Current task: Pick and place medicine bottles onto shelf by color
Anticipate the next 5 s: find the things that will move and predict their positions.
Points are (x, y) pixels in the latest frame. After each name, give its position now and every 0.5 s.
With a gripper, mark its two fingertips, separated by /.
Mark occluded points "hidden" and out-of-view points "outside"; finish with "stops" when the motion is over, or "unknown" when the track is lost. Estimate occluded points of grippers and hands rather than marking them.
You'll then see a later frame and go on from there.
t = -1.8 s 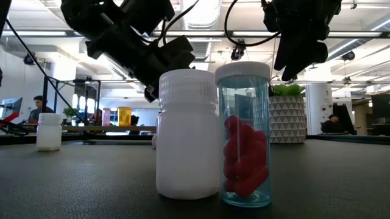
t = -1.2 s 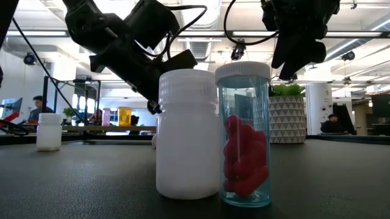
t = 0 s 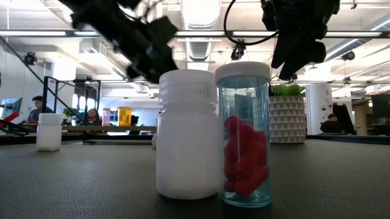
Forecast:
pink translucent pill bottle: hidden (126, 86) (109, 99) (102, 110) (100, 114) stops
left gripper: (171, 89)/(179, 86) (122, 81)/(131, 80) (105, 96)/(113, 95) (100, 108)/(108, 108) (98, 111)/(107, 112) (95, 112)/(104, 113) (93, 113)/(102, 113) (94, 113)/(103, 114) (94, 113)/(103, 114) (94, 111)/(107, 112) (96, 106)/(110, 108)

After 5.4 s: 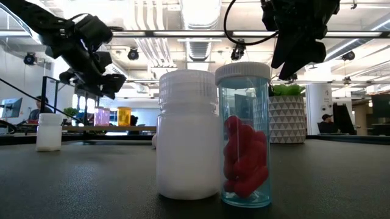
white plastic medicine bottle: (49, 132) (49, 132) (49, 132) (49, 132) (49, 132) (49, 132) (50, 132) (57, 127) (106, 101) (140, 98) (145, 111)
left gripper: (102, 97)/(114, 99) (133, 68)/(144, 68) (151, 58)/(159, 54) (118, 77)/(128, 74) (85, 96)/(96, 94) (52, 116)/(65, 114) (48, 121)/(61, 124) (53, 117)/(66, 122) (100, 93)/(113, 96) (134, 92)/(144, 94) (140, 105)/(148, 108)

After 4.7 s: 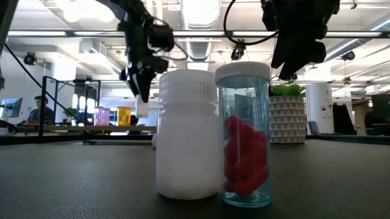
white plastic medicine bottle: (142, 106) (146, 114) stops
left gripper: (138, 100)/(146, 103) (142, 108)/(150, 112) (140, 109)/(147, 113) (140, 109)/(147, 113) (140, 109)/(147, 113) (140, 109)/(148, 113) (140, 109)/(148, 113) (141, 108)/(149, 113) (143, 105)/(151, 109) (146, 101)/(153, 102) (149, 96)/(155, 95)

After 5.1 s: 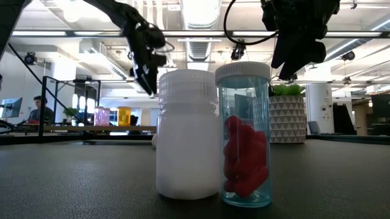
left gripper: (150, 96)/(155, 94) (163, 64)/(169, 60) (167, 38)/(172, 25) (143, 21)/(149, 2) (130, 11)/(133, 7) (125, 25)/(130, 5) (125, 25)/(130, 5) (125, 26)/(129, 7) (123, 28)/(127, 9) stops
right gripper: (274, 68)/(282, 80) (274, 68)/(282, 80) (257, 59)/(266, 71) (217, 13)/(227, 37) outside outside outside outside outside outside outside

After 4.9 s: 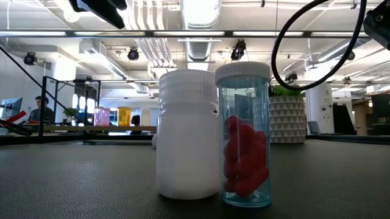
teal translucent pill bottle: hidden (383, 103) (284, 106) hidden hidden hidden hidden hidden hidden hidden hidden
left gripper: (122, 28)/(126, 9) (117, 18)/(119, 1) (112, 7)/(114, 0) (108, 5)/(110, 0) (104, 9)/(107, 0) (103, 12)/(106, 0) (114, 16)/(117, 4) (157, 36)/(162, 27) (188, 74)/(202, 68) (207, 112)/(225, 109) (194, 120)/(213, 118)
right gripper: outside (378, 78)/(389, 85) (279, 88)/(289, 93) (221, 104)/(230, 108) (195, 119)/(205, 123) (192, 113)/(204, 117) (218, 77)/(228, 82) (268, 48)/(279, 52) (313, 63)/(325, 65) (346, 73)/(358, 74) (342, 73)/(355, 74)

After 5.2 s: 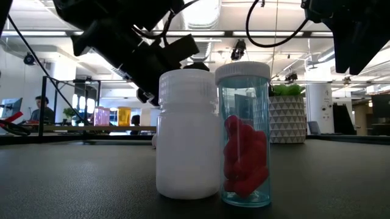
left gripper: (189, 123)/(208, 122) (189, 126)/(206, 124) (193, 124)/(205, 122) (189, 118)/(199, 116) (177, 111)/(186, 110) (166, 105)/(174, 103) (165, 113)/(173, 113) (165, 114)/(173, 113) (164, 114)/(173, 114) (162, 116)/(172, 114) (160, 117)/(171, 116)
right gripper: (341, 73)/(354, 75) (339, 73)/(353, 75) (339, 73)/(353, 75) (336, 72)/(350, 75) (331, 70)/(344, 74) (326, 69)/(339, 74) (313, 62)/(328, 71) (305, 56)/(321, 68) (302, 55)/(318, 67) (300, 53)/(317, 66) (299, 52)/(315, 66)

